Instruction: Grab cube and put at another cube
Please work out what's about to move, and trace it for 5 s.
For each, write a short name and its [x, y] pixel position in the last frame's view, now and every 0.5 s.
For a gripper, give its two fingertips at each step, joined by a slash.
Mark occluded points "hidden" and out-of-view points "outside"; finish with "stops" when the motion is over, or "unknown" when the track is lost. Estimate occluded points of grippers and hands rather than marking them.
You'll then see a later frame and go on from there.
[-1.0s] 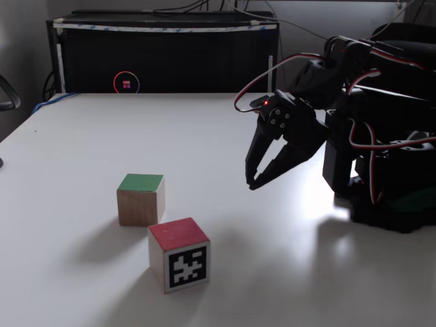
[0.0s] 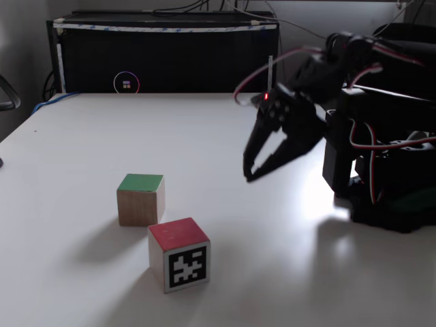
green-topped wooden cube: [141, 200] [141, 200] [141, 200] [141, 200] [141, 200] [141, 200] [141, 200] [143, 192] [159, 165] [178, 177] [186, 195]
gripper: [249, 181]/[249, 181] [208, 130]/[200, 125] [200, 128]/[145, 108] [187, 160]/[130, 154] [178, 183]/[123, 179] [172, 206]/[119, 205] [168, 213]/[117, 211] [161, 206]/[131, 204] [174, 165]/[137, 156] [202, 189]/[159, 183] [209, 213]/[167, 210]

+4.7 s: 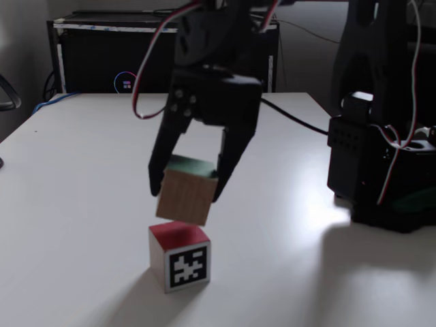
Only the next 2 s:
green-topped wooden cube: [187, 190] [184, 199] [182, 205] stops
gripper: [207, 204]/[165, 200] [207, 215]/[156, 213] [212, 212]/[131, 210] [230, 115]/[158, 75] [226, 161]/[224, 159]

